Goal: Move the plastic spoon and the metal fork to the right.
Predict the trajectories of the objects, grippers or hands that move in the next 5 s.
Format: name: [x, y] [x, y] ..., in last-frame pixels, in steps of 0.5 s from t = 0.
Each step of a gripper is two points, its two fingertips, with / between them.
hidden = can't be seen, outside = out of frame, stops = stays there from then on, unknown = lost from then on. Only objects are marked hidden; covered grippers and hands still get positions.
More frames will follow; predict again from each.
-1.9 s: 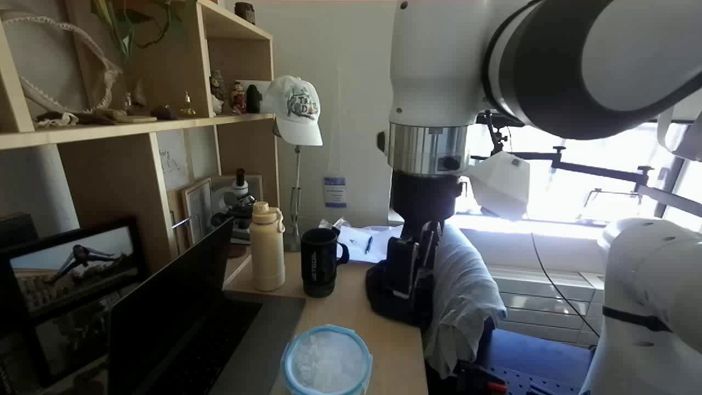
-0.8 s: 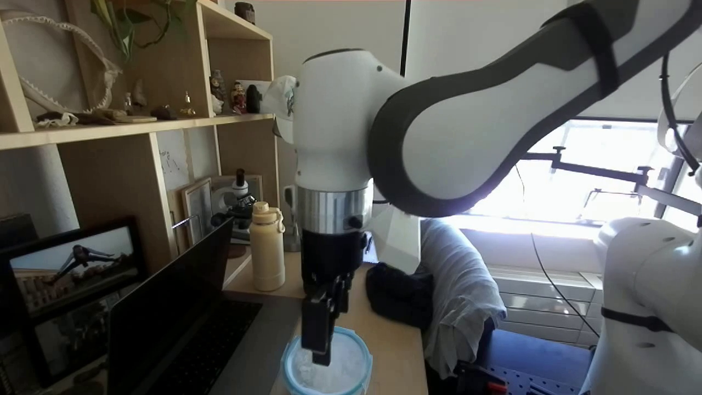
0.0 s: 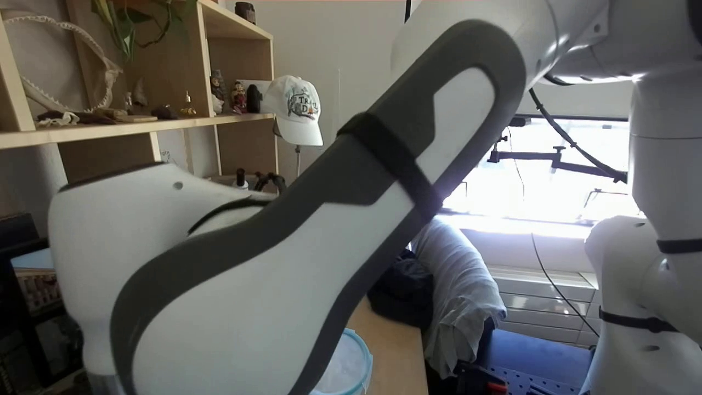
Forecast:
plastic spoon in clear wrapper: hidden hidden hidden hidden hidden hidden [376, 386] [452, 336] [459, 283] [436, 255] [393, 262]
gripper: outside outside outside outside outside outside [349, 384]/[348, 391] [434, 328]/[433, 333] [457, 265]/[455, 269] [421, 244]/[419, 247] [378, 253]/[376, 255]

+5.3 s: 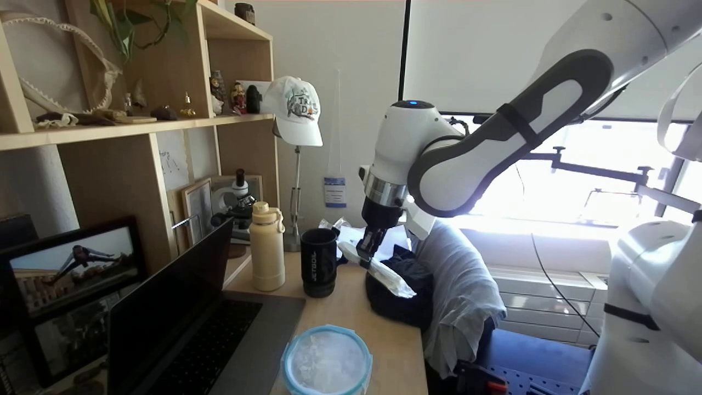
plastic spoon in clear wrapper: [377, 270] [371, 290] [364, 309] [365, 318] [367, 326] [367, 333] [365, 338] [364, 341] [364, 341] [364, 341] hidden
gripper: [366, 262]/[364, 264] [355, 283]/[354, 285] [352, 304]/[351, 306] [352, 314]/[351, 316] [355, 320]/[354, 322] [357, 326]/[356, 329] [360, 312]/[354, 328] [362, 285]/[356, 309] [320, 318]/[322, 355] outside outside

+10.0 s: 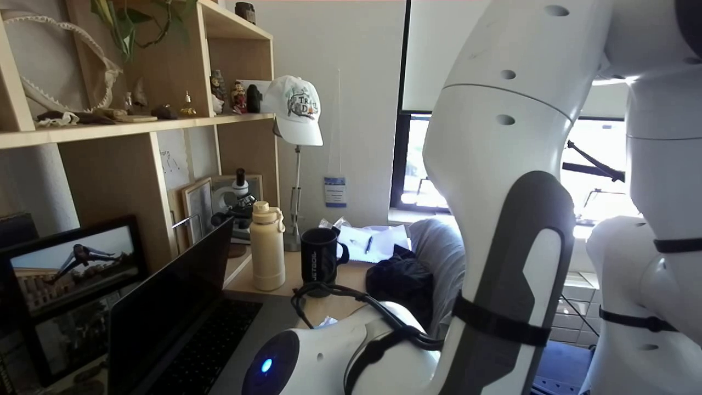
metal fork: hidden hidden hidden hidden [413, 324] [421, 284] [391, 264] [369, 266] [351, 275] [346, 290] [343, 302]
gripper: outside outside outside outside [433, 330]/[434, 331] [433, 290]/[433, 291] [403, 270]/[403, 271] [375, 277]/[375, 278] [359, 286]/[358, 287] [355, 304]/[354, 304] [351, 313]/[350, 314]

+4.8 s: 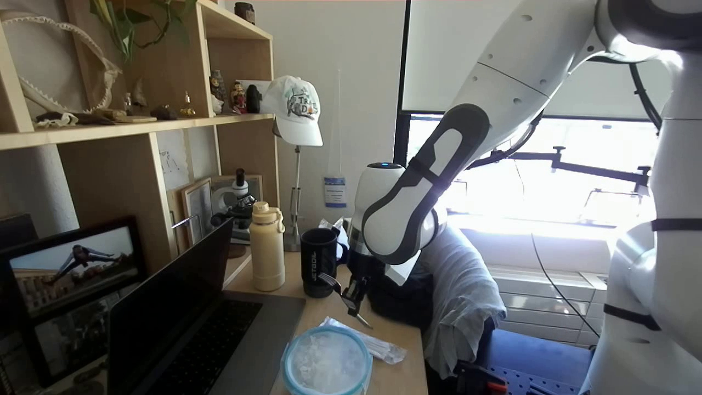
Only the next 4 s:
plastic spoon in clear wrapper: [364, 341] [364, 341] [365, 342] [370, 347] [376, 351] stops
metal fork: [344, 298] [340, 307] [343, 316] [350, 326] [358, 337] [357, 348] [356, 358] stops
gripper: [353, 311]/[353, 312] [349, 318]/[348, 319] [352, 328]/[352, 329] [356, 336]/[355, 337] [369, 347]/[368, 347] [379, 345]/[373, 354] [381, 318]/[366, 338] [370, 289]/[357, 314] [351, 262]/[339, 295]

